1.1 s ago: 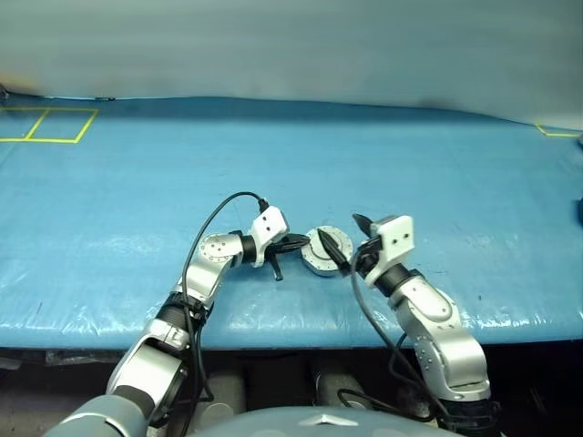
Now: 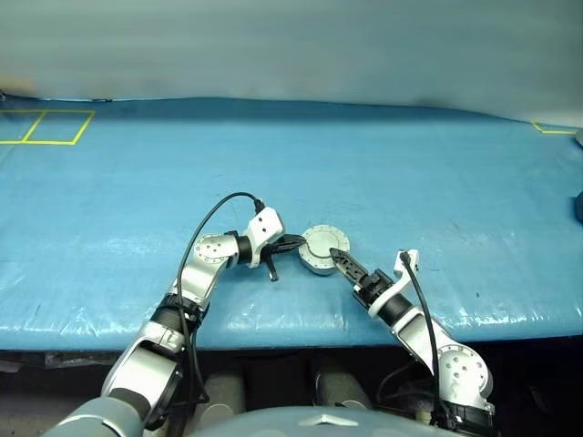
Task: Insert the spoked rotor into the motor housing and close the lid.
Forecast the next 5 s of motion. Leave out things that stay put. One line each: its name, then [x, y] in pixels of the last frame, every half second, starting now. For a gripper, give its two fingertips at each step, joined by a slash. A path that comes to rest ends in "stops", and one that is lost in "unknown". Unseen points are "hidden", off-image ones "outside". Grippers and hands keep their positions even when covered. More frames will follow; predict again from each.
round silver motor housing with lid: [324, 249] [320, 247] [315, 244] [315, 229] [301, 198] [293, 198] [287, 202] [287, 204] [290, 203] [293, 202] [277, 192]
left gripper: [307, 239]/[303, 244] [302, 238]/[299, 242] [297, 236]/[294, 240] [275, 220]/[272, 224] [257, 219]/[265, 222] [267, 211]/[274, 219] [285, 199]/[284, 213] [294, 194]/[289, 210] [295, 193]/[290, 209] [295, 192]/[290, 208] [279, 183]/[275, 198]
right gripper: [330, 248]/[332, 260] [329, 248]/[330, 260] [327, 246]/[327, 258] [330, 233]/[330, 246] [320, 203]/[321, 218] [312, 202]/[315, 217] [307, 205]/[310, 220] stops

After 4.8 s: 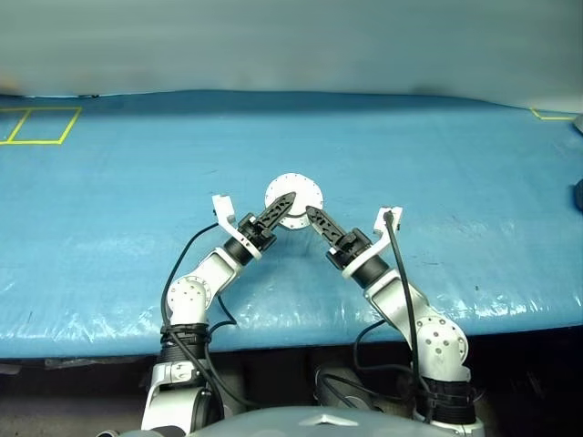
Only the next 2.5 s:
round silver motor housing with lid: [294, 201] [252, 178] [211, 185] [202, 188] [194, 190] [191, 191]
left gripper: [295, 192]/[291, 208] [255, 168]/[252, 184] [219, 178]/[204, 187] [185, 180]/[160, 194] [159, 178]/[127, 195] [259, 220]/[232, 207]
right gripper: [306, 206]/[310, 221] [303, 207]/[309, 225] [332, 225]/[356, 226] [324, 231]/[350, 231] [318, 237]/[343, 236] [332, 232]/[360, 225]

